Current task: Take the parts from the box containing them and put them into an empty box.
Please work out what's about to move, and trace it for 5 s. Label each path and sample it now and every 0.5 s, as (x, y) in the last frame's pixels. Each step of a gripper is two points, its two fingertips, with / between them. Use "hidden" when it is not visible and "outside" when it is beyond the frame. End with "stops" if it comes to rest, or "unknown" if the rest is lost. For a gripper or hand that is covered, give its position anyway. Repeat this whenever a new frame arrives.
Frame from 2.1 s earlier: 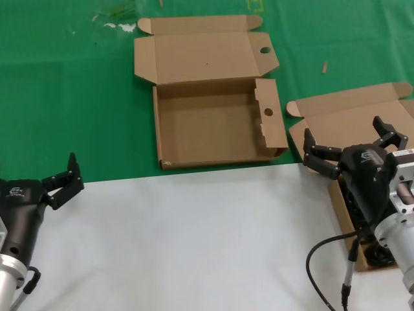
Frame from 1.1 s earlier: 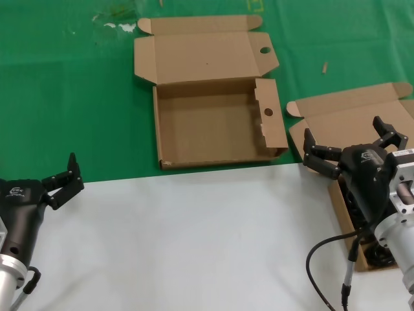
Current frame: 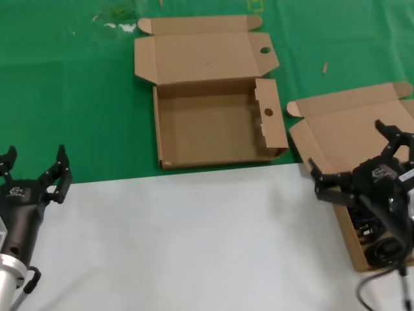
coiled black power cable: (386, 197) (386, 197) (386, 197) (386, 197) (386, 197) (386, 198) (385, 197) (372, 172) (314, 103) (218, 73) (199, 100)
robot's left gripper: (11, 149)/(60, 148) (24, 146)/(49, 145) (33, 145)/(40, 144) stops
robot's right gripper: (311, 164)/(374, 126) (336, 214)/(366, 148) (380, 249)/(373, 176) (409, 246)/(388, 177) (406, 240)/(388, 181) (399, 225)/(389, 185) (393, 213)/(390, 198) (390, 182)/(389, 174) (313, 99)/(311, 89) (223, 81)/(221, 72) (203, 104)/(200, 96)

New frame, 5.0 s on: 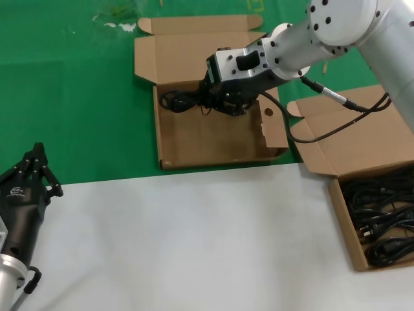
coiled black power cable: (199, 100) (206, 102) (184, 124) stops
robot's left gripper: (35, 144)/(39, 144) (35, 144)/(39, 144) (35, 144)/(39, 144) (35, 144)/(39, 144) (35, 144)/(39, 144) (32, 145)/(41, 144) (21, 146)/(51, 146) (6, 151)/(63, 150) outside/(69, 153) stops
robot's right gripper: (203, 104)/(200, 96) (210, 106)/(208, 94) (209, 113)/(205, 87) (190, 99)/(202, 43) (200, 97)/(242, 35) (208, 98)/(256, 39) (225, 100)/(281, 51) (247, 105)/(307, 68) (272, 115)/(336, 90) (299, 130)/(365, 115) (309, 136)/(375, 124)

